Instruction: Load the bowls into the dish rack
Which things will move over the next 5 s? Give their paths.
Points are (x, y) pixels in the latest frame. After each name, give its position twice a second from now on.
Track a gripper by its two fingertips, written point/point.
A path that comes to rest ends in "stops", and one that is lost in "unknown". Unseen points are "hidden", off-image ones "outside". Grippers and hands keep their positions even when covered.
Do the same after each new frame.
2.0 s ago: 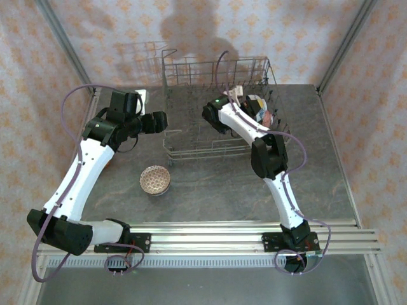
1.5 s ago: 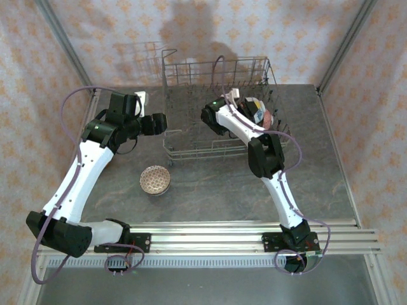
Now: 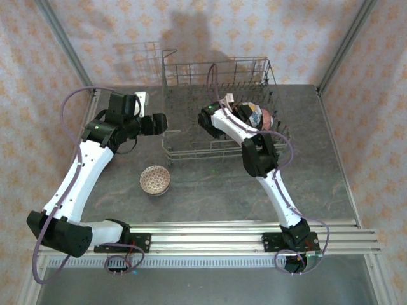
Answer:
blue and white bowl: (252, 116) (253, 120) (254, 123) (254, 125) (254, 127) (254, 130) (254, 130) (254, 130) (254, 130) hidden hidden
robot's left gripper: (145, 123)/(163, 121) (145, 123)/(164, 121) (146, 123)/(164, 122) (146, 123)/(165, 121) (147, 124)/(165, 121) (147, 124)/(165, 121) (146, 127)/(164, 123) (142, 129)/(161, 125) (124, 151)/(143, 145) (127, 177)/(140, 172) (133, 178)/(143, 174)
robot's right gripper: (253, 109)/(253, 108) (257, 116)/(258, 116) (258, 119)/(259, 119) (259, 120)/(263, 118) (259, 121)/(269, 116) (258, 125)/(272, 119) (255, 125)/(269, 118) (250, 124)/(266, 118) (223, 121)/(240, 116) (214, 143)/(230, 139) (213, 143)/(229, 140)

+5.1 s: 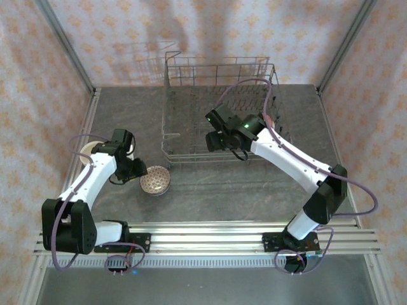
brown lattice-patterned bowl: (155, 180) (155, 180) (156, 180) (156, 180) (157, 180) (157, 179) (158, 177) (155, 172) (150, 158) (148, 139) (156, 137)
robot's left gripper: (134, 178)/(143, 174) (139, 179)/(147, 176) (142, 180)/(147, 178) (142, 181)/(147, 180) (142, 181)/(145, 181) (144, 181)/(145, 181) (144, 179)/(144, 179) (143, 173)/(143, 173) (133, 161)/(133, 161) (131, 142)/(132, 142) (143, 138)/(143, 138)
robot's right gripper: (213, 143)/(229, 140) (212, 143)/(227, 140) (210, 144)/(224, 141) (209, 144)/(222, 142) (208, 145)/(221, 142) (207, 145)/(220, 142) (206, 145)/(220, 142) (206, 146)/(220, 142) (200, 145)/(215, 141) (191, 129)/(206, 126) (173, 118)/(186, 114)

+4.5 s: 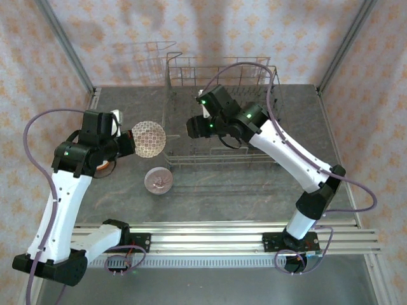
brown lattice-patterned bowl: (148, 139) (156, 137) (164, 136) (171, 134) (173, 133) (174, 133) (177, 131) (189, 120) hidden hidden hidden
robot's left gripper: (132, 142)/(132, 142) (143, 138)/(143, 138) (147, 137)/(147, 137) (155, 133)/(156, 133) (157, 133)/(157, 133) (159, 133)/(159, 133) (160, 131)/(161, 131) (154, 111)/(167, 110) (149, 110)/(163, 109) (153, 114)/(166, 112) (153, 113)/(165, 112)
robot's right gripper: (191, 129)/(205, 126) (173, 118)/(186, 114) (173, 126)/(183, 121) (176, 129)/(184, 125) (181, 129)/(186, 126) (185, 127)/(187, 126) (188, 124)/(190, 124) (198, 117)/(199, 116) (232, 96)/(233, 95) (245, 93)/(246, 93) (254, 91)/(255, 91)

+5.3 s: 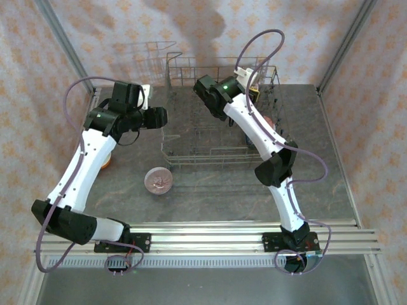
wire dish rack: (224, 114) (224, 114) (225, 114) (231, 114) (239, 114) (245, 114) stops
blue and white bowl: (255, 132) (255, 132) (257, 132) (262, 131) (267, 130) hidden hidden hidden (279, 126) stops
brown lattice-patterned bowl: (249, 97) (252, 99) (254, 101) (264, 100) (277, 101) (282, 104) (283, 109) (279, 113) (275, 117) (273, 119) (270, 123)
red patterned bowl: (266, 127) (266, 127) (268, 127) (274, 127) (281, 126) (287, 125) stops
robot's left gripper: (151, 117)/(164, 116) (159, 128)/(172, 127) (165, 130)/(178, 130) (174, 132)/(187, 133) (186, 133)/(199, 134) (193, 133)/(206, 134) (183, 124)/(198, 126) (172, 124)/(187, 125) stops
robot's right gripper: (255, 91)/(256, 92) (256, 96)/(257, 97) (261, 99)/(262, 99) (269, 101)/(269, 102) (285, 99)/(286, 100) (291, 101)/(292, 101) (290, 108)/(291, 108) (285, 112)/(286, 111) (279, 116)/(280, 116) (276, 116)/(277, 116) (275, 117)/(275, 117)

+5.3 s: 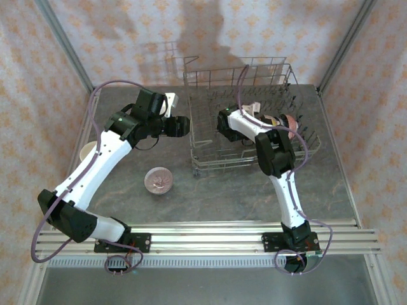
robot's left gripper: (172, 125)/(187, 126) (172, 124)/(187, 125) (172, 124)/(187, 125) (172, 124)/(187, 125) (172, 124)/(187, 125) (150, 130)/(166, 130) (133, 164)/(151, 160) (134, 182)/(151, 177) (143, 184)/(155, 181) (148, 186)/(154, 184) (150, 185)/(153, 184)
robot's right gripper: (274, 124)/(274, 124) (273, 127)/(274, 126) (273, 128)/(279, 124) (270, 129)/(280, 123) (264, 125)/(277, 120) (260, 105)/(278, 105) (252, 118)/(273, 119) (234, 138)/(254, 137) (231, 141)/(251, 139) (227, 143)/(247, 141) (227, 143)/(247, 141)

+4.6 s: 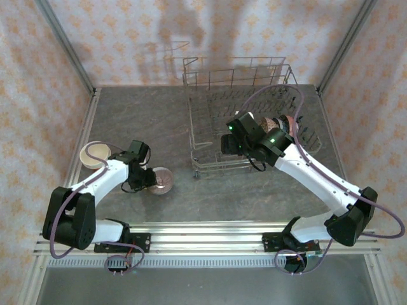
purple striped bowl: (160, 181) (162, 180) (162, 179) (157, 159) (172, 143) (191, 128) (198, 126) (199, 126) (200, 126) (201, 127) (203, 126)
robot's left gripper: (149, 186)/(153, 184) (151, 185)/(153, 184) (151, 183)/(152, 183) (146, 167)/(147, 166) (156, 130)/(157, 130) (179, 128)/(180, 128) (185, 126)/(186, 126) (186, 126)/(187, 126) (187, 126)/(188, 126) (184, 125)/(189, 124) (180, 120)/(193, 119)
robot's right gripper: (227, 143)/(247, 141) (227, 143)/(247, 141) (226, 143)/(246, 141) (227, 141)/(247, 140) (222, 117)/(241, 116) (213, 126)/(230, 124) (209, 126)/(222, 125) (210, 127)/(218, 126) (211, 126)/(216, 126) (212, 125)/(214, 125) (215, 126)/(216, 126)

